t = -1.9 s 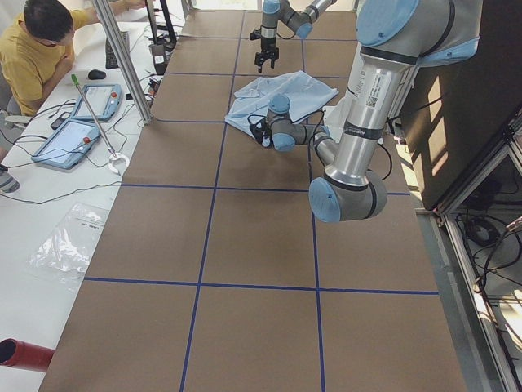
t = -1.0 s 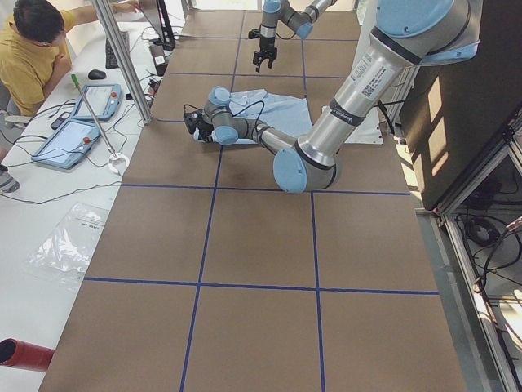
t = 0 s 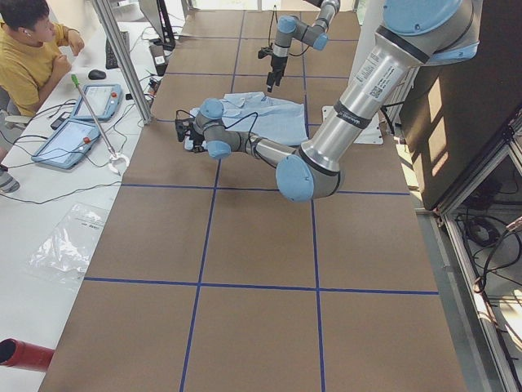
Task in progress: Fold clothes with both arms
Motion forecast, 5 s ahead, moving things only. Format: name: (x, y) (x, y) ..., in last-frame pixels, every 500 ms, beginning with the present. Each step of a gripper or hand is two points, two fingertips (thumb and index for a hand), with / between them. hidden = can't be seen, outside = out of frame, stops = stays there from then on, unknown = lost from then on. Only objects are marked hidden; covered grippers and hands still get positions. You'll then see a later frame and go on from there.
robot's left gripper: (192, 149)/(190, 139) (199, 160)/(198, 149) (201, 164)/(200, 153) (200, 164)/(199, 153) (200, 163)/(198, 151) (201, 159)/(199, 147) stops
robot's right gripper: (268, 90)/(275, 85) (285, 107)/(285, 96) (287, 111)/(283, 99) (281, 103)/(276, 91) (277, 87)/(272, 77) (273, 89)/(272, 79) (279, 99)/(287, 93) (291, 105)/(302, 100) (294, 106)/(306, 102) stops

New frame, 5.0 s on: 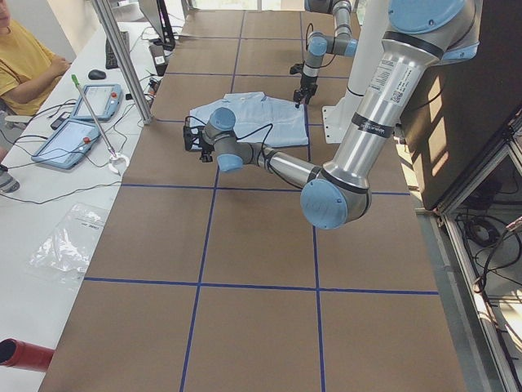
hand on the right: outside outside outside outside outside (55, 53)/(64, 56) (57, 54)/(67, 56) (59, 54)/(70, 57) (59, 53)/(69, 56) (62, 55)/(72, 59) (65, 57)/(74, 61)
robot's left gripper: (202, 159)/(200, 147) (202, 158)/(200, 147) (214, 149)/(211, 138) (262, 141)/(257, 131) (299, 143)/(292, 135) (307, 143)/(301, 135) (307, 141)/(304, 138) (306, 132)/(306, 132) (310, 118)/(310, 118) (315, 105)/(315, 105) (284, 103)/(284, 103)
robot's right gripper: (297, 108)/(306, 103) (300, 107)/(302, 106) (301, 104)/(301, 104) (302, 101)/(302, 101) (302, 101)/(302, 101) (302, 102)/(302, 102) (302, 102)/(302, 102) (303, 100)/(303, 100) (315, 91)/(315, 91) (314, 78)/(314, 78) (284, 74)/(284, 74)

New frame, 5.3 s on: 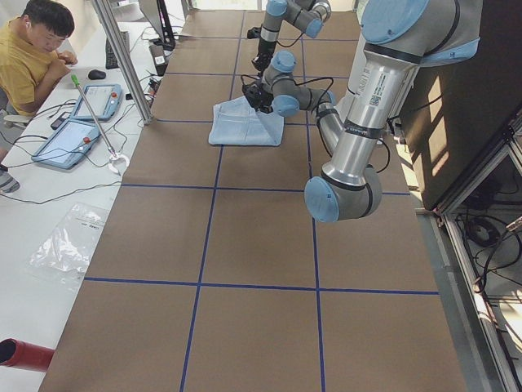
light blue shirt: (249, 118) (245, 119) (241, 121) (237, 122) stops
hand on the left: (62, 62)/(69, 68) (63, 61)/(71, 66) (64, 61)/(72, 64) (65, 60)/(74, 62) (64, 60)/(73, 62) (63, 61)/(71, 64) (43, 46)/(50, 47) (10, 20)/(15, 16) stops
robot's left gripper: (263, 108)/(263, 108) (231, 121)/(231, 121) (214, 135)/(214, 135) (206, 141)/(206, 140) (192, 146)/(189, 137) (181, 159)/(181, 149) (167, 198)/(174, 187) (178, 221)/(187, 207) (177, 245)/(192, 222) (178, 260)/(193, 236) (188, 257)/(200, 232)
robot's right gripper: (265, 76)/(265, 76) (236, 85)/(236, 85) (219, 97)/(219, 97) (211, 99)/(212, 99) (200, 96)/(210, 91) (200, 83)/(210, 76) (208, 58)/(215, 51) (225, 43)/(227, 36) (236, 31)/(236, 24) (242, 26)/(240, 19) (245, 25)/(244, 19)

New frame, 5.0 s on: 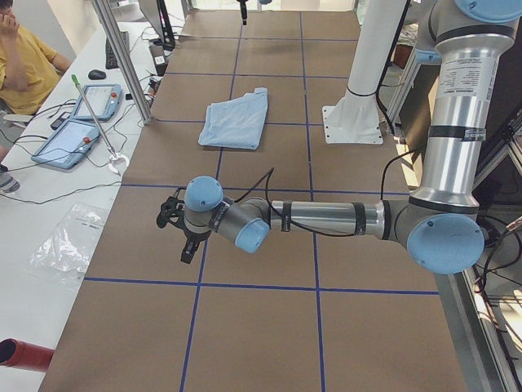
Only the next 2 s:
hand on the left: (7, 19)/(12, 15) (12, 22)/(19, 20) (37, 39)/(45, 41) (61, 55)/(70, 60) (56, 56)/(64, 60)
robot's left gripper: (188, 257)/(200, 233) (194, 254)/(205, 228) (195, 246)/(206, 220) stops

